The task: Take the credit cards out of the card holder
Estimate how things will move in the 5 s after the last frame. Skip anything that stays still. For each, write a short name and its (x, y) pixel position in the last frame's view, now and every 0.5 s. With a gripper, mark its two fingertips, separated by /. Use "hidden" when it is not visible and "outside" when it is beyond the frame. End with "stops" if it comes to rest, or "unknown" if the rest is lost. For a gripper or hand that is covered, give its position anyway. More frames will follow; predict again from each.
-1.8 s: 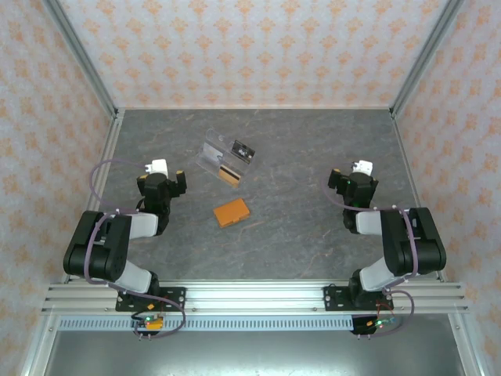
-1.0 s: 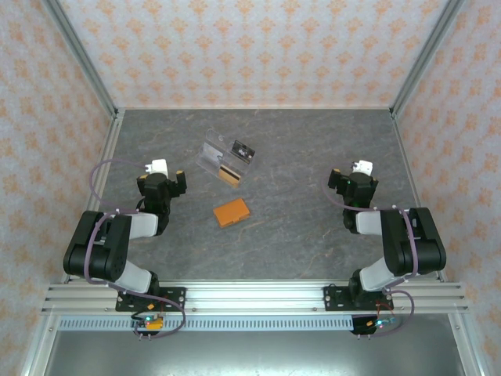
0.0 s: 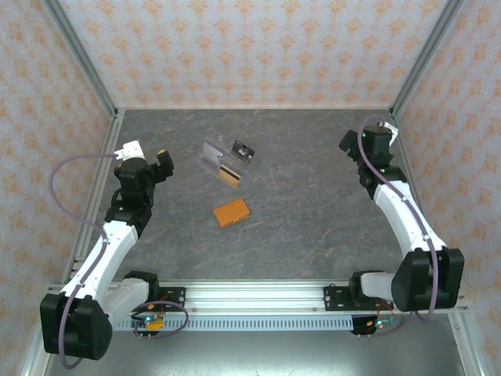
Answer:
orange card holder: (232, 212) (232, 212) (241, 211) (250, 209) (256, 207) (263, 206) (267, 204) (267, 204) (267, 202) (258, 192) (246, 181)
robot's left gripper: (131, 163)/(161, 153) (140, 174)/(168, 163) (145, 179)/(171, 167) (167, 182)/(191, 171) (212, 192)/(232, 182) (239, 205)/(252, 196) (246, 209)/(257, 201) (251, 208)/(261, 201) (259, 202)/(262, 199) (252, 191)/(255, 189) (231, 179)/(233, 176)
robot's right gripper: (352, 138)/(376, 153) (259, 179)/(284, 178) (227, 206)/(248, 199) (248, 206)/(270, 201) (269, 193)/(288, 196) (278, 196)/(284, 197) (280, 198)/(285, 199) (280, 198)/(284, 199) (279, 197)/(286, 198) (269, 163)/(289, 162) (251, 182)/(266, 169)

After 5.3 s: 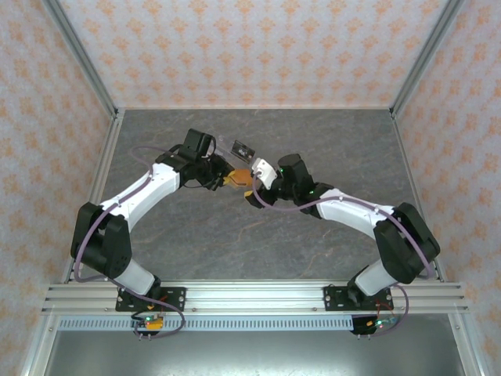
orange card holder: (242, 178) (241, 179) (242, 178) (249, 179) (260, 187) (267, 201) (268, 201) (258, 206) stops
robot's left gripper: (231, 177)/(233, 174) (230, 178)/(232, 175) (230, 178)/(233, 174) (210, 173)/(227, 152) (203, 181)/(226, 167) (212, 183)/(236, 173) (219, 189)/(242, 181) (234, 199)/(247, 194) (243, 203)/(250, 200) (243, 207)/(249, 204) (245, 207)/(249, 205)
robot's right gripper: (246, 193)/(257, 177) (242, 191)/(249, 177) (244, 185)/(246, 180) (254, 186)/(256, 183) (262, 193)/(265, 192) (268, 198)/(278, 200) (276, 198)/(284, 199) (265, 204)/(271, 205) (265, 201)/(271, 201) (257, 200)/(267, 199) (257, 204)/(268, 202)

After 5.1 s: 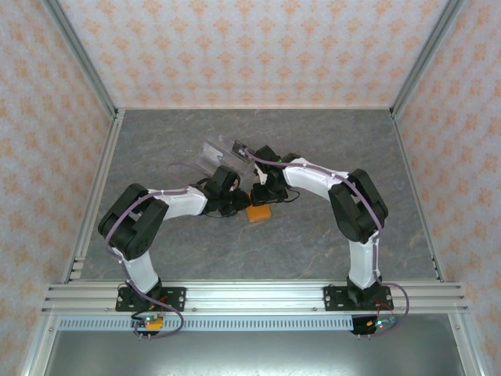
robot's right gripper: (257, 204)/(268, 202) (260, 203)/(267, 202) (262, 200)/(265, 200) (265, 198)/(265, 198) (268, 196)/(275, 196) (258, 197)/(268, 195) (263, 198)/(266, 197) stops

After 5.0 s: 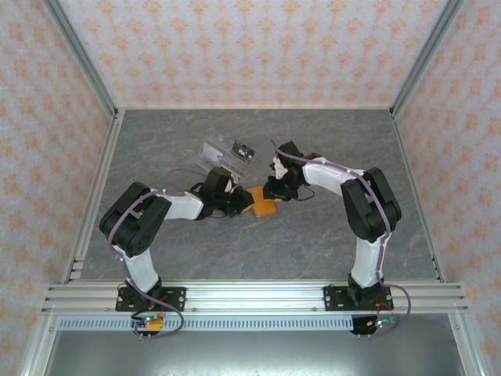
orange card holder: (261, 201) (261, 201) (260, 202) (258, 203) (256, 205) (252, 206) (249, 206) (249, 205) (253, 205) (258, 205) (259, 205)
robot's left gripper: (253, 204)/(255, 203) (254, 202)/(254, 202) (253, 202)/(253, 202) (251, 205)/(251, 204) (243, 210)/(253, 203) (224, 201)/(245, 189) (208, 198)/(232, 187) (221, 198)/(235, 193) (252, 196)/(257, 195) (268, 195)/(270, 195) (267, 200)/(267, 200)
robot's right gripper: (265, 198)/(272, 199) (261, 196)/(271, 196) (264, 197)/(269, 197) (280, 192)/(283, 192) (269, 194)/(274, 194) (271, 191)/(271, 191) (260, 188)/(260, 188) (266, 185)/(266, 185) (285, 199)/(285, 199) (287, 194)/(288, 195) (282, 190)/(285, 191)

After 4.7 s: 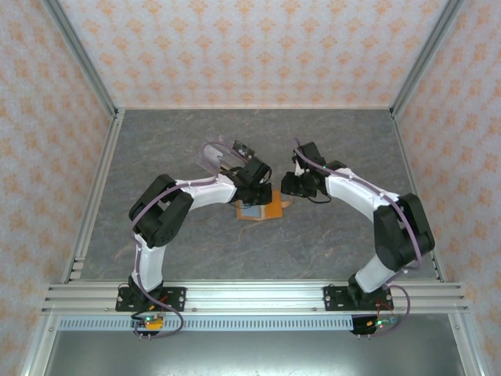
robot's left gripper: (267, 199)/(269, 199) (267, 200)/(268, 200) (266, 197)/(267, 197) (241, 201)/(252, 198) (239, 204)/(251, 201) (241, 206)/(253, 203) (252, 204)/(260, 201) (263, 198)/(273, 194) (266, 201)/(270, 199) (243, 198)/(251, 195) (238, 205)/(248, 201)
robot's right gripper: (285, 189)/(292, 190) (280, 197)/(281, 197) (279, 203)/(280, 203) (279, 203)/(280, 203) (279, 203)/(280, 203) (279, 203)/(280, 203) (279, 203)/(280, 203) (281, 200)/(282, 200) (279, 196)/(281, 197) (274, 203)/(277, 204) (274, 203)/(278, 204)

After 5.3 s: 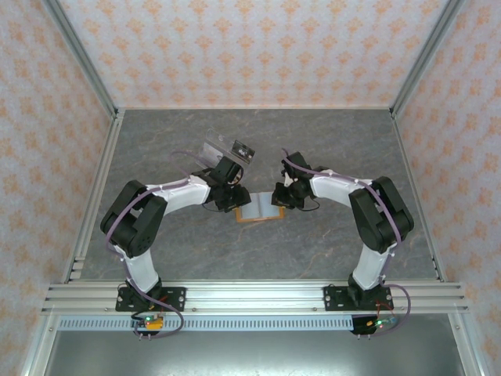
robot's left gripper: (238, 206)/(247, 202) (240, 205)/(248, 202) (242, 206)/(250, 203) (249, 203)/(255, 201) (256, 201)/(264, 197) (262, 199)/(271, 194) (251, 201)/(258, 198) (252, 202)/(258, 199) (255, 204)/(261, 201) (257, 204)/(261, 202) (259, 202)/(259, 202)
robot's right gripper: (275, 204)/(278, 205) (275, 204)/(278, 205) (275, 204)/(278, 205) (275, 204)/(278, 205) (276, 201)/(280, 202) (285, 189)/(290, 190) (274, 194)/(277, 194) (271, 199)/(275, 200) stops

